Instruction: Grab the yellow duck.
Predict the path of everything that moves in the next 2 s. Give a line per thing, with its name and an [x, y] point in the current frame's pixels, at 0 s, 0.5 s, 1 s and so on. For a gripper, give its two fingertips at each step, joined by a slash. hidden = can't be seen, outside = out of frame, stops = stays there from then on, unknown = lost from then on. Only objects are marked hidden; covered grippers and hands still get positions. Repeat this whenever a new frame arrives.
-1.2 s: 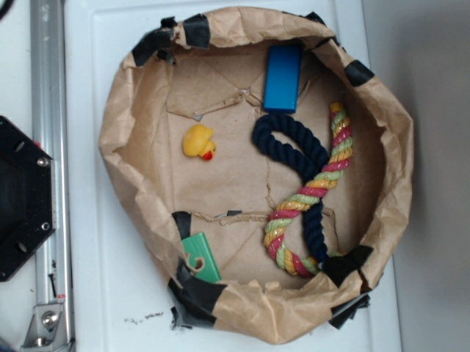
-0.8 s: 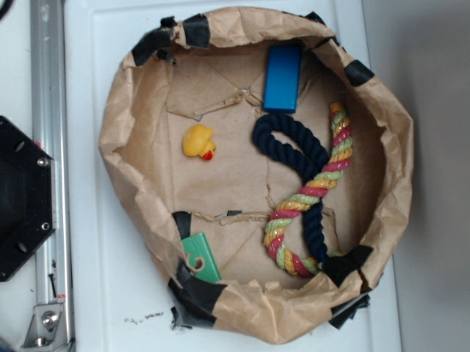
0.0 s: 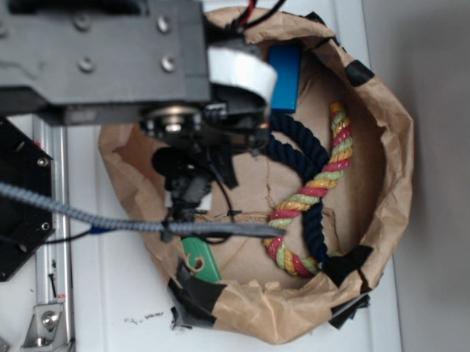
robot's right gripper: [204, 87]/[206, 170] [209, 95]/[197, 157] [213, 110]/[200, 156] [211, 110]/[200, 151] [230, 88]/[224, 140]

